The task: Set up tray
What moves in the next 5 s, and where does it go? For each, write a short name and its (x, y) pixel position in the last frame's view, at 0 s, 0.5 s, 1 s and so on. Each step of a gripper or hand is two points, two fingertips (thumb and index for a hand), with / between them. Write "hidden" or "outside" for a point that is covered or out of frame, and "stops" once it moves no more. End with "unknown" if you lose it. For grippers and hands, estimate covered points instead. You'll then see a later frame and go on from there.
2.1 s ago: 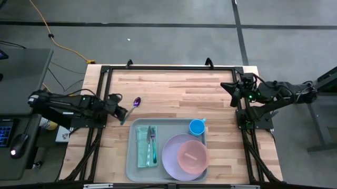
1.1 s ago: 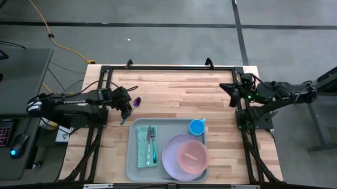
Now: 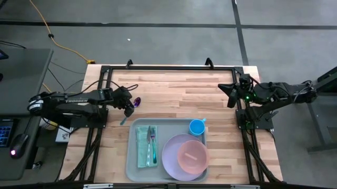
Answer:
iridescent spoon: (131, 110) (131, 110) (131, 110) (131, 110) (130, 109) (131, 106) (132, 102) (123, 96) (123, 96) (129, 110) (127, 122)
robot's left gripper: (129, 104)/(134, 109) (130, 105)/(135, 111) (128, 106)/(133, 112) (129, 107)/(132, 110) (131, 109)/(131, 109) (134, 106)/(134, 106) (137, 102)/(137, 102) (125, 94)/(125, 94) (125, 94)/(125, 94) (131, 108)/(131, 108) (129, 120)/(129, 120)

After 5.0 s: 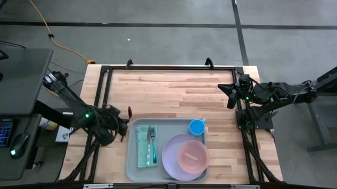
iridescent spoon: (127, 122) (134, 129) (138, 132) (141, 135) (142, 138) (143, 142) (144, 145) stops
robot's left gripper: (129, 120)/(129, 120) (136, 126)/(136, 126) (138, 131)/(138, 131) (144, 130)/(144, 130) (141, 130)/(141, 130) (144, 135)/(145, 135) (145, 138)/(146, 138) (146, 140)/(146, 140) (146, 140)/(147, 140) (146, 139)/(149, 140) (148, 128)/(151, 129)
robot's right gripper: (217, 86)/(217, 86) (217, 87)/(217, 87) (216, 89)/(216, 89) (215, 97)/(215, 97) (221, 100)/(221, 100) (223, 100)/(223, 100) (224, 101)/(224, 101) (224, 101)/(224, 101) stops

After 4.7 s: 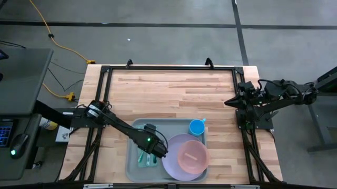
robot's left gripper: (146, 136)/(149, 138) (155, 130)/(155, 130) (159, 128)/(159, 128) (156, 126)/(158, 128) (158, 125)/(161, 129) (159, 128)/(160, 128) (159, 129)/(159, 130) (158, 128)/(158, 130) (155, 124)/(155, 125) (149, 122)/(150, 122) (151, 123)/(151, 124)

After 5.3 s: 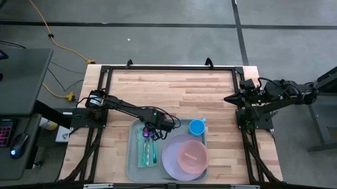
robot's left gripper: (150, 124)/(151, 125) (148, 126)/(148, 127) (146, 126)/(147, 128) (149, 125)/(150, 126) (162, 126)/(162, 127) (173, 116)/(174, 117) (157, 108)/(158, 109) (156, 100)/(156, 102) (141, 97)/(141, 99) (134, 98)/(134, 100) (132, 100)/(132, 101)
robot's right gripper: (223, 100)/(223, 100) (223, 100)/(223, 100) (223, 100)/(223, 100) (223, 99)/(223, 99) (223, 100)/(223, 100) (234, 93)/(234, 93) (243, 89)/(243, 89) (244, 83)/(244, 83) (234, 84)/(234, 84) (223, 90)/(223, 90) (221, 90)/(221, 90)

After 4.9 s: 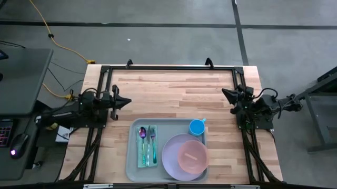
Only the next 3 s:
human hand: outside outside outside outside outside (0, 166)/(2, 155) (0, 157)/(2, 146)
robot's right gripper: (221, 90)/(221, 90) (220, 91)/(220, 91) (215, 101)/(215, 101) (214, 112)/(214, 112) stops

